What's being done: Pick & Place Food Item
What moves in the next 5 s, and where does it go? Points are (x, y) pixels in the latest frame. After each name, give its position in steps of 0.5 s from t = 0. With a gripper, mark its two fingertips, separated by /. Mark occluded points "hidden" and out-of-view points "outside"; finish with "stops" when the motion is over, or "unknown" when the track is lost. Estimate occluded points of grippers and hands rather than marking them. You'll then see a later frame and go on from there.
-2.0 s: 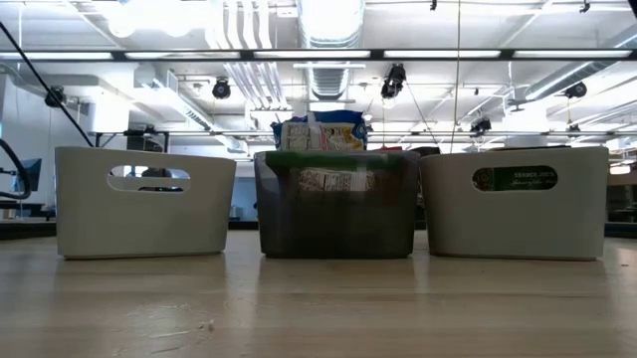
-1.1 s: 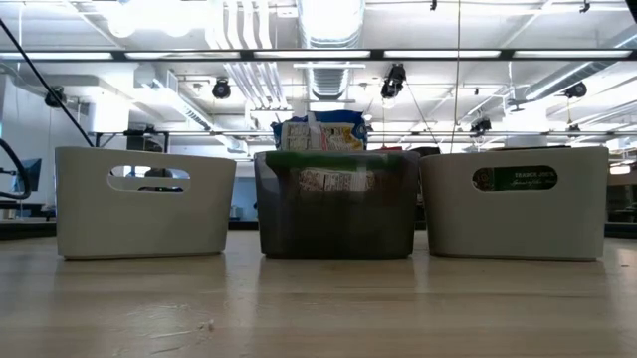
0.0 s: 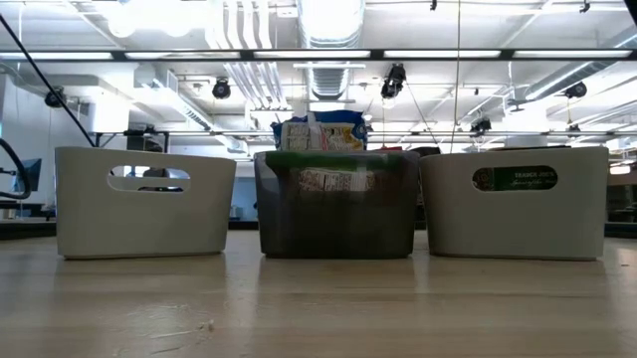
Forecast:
small dark food packet: hidden hidden hidden (130, 1) (134, 62) (138, 137) (144, 179) (143, 182) (144, 179) (143, 181) (139, 182)
robot's right gripper: outside outside outside outside (170, 74)/(170, 74) (177, 132)/(177, 132) (171, 164)/(171, 164) (186, 161)/(186, 161) stops

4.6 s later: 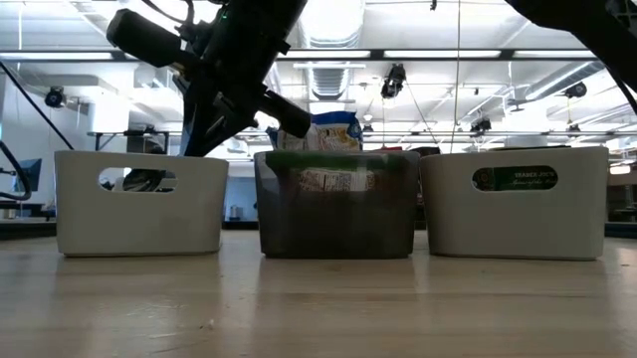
small dark food packet: (142, 181) (138, 182) (140, 177) (136, 174) (128, 180) hidden hidden hidden hidden hidden hidden
robot's right gripper: (189, 159)/(189, 159) (189, 161)/(189, 161) (186, 159)/(187, 159) (181, 148)/(181, 148) (180, 159)/(180, 159) (178, 160)/(178, 160) (171, 158)/(180, 162) (160, 154)/(191, 165) (153, 56)/(186, 78) outside outside

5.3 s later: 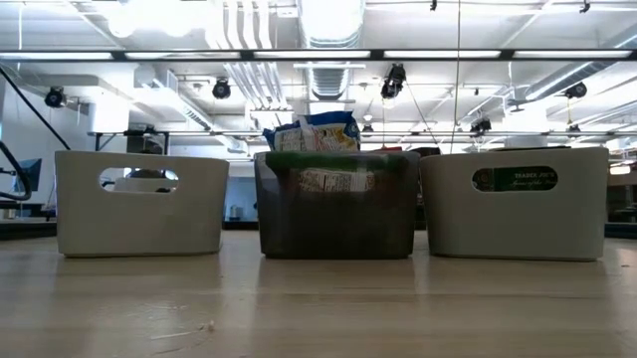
robot's left gripper: outside outside (132, 26)/outside (135, 83)/(106, 36) (145, 119)/(117, 78) (150, 113)/(115, 93) stops
robot's right gripper: outside outside outside outside/(488, 24) (516, 42)/(499, 66) (517, 55)/(500, 74) stops

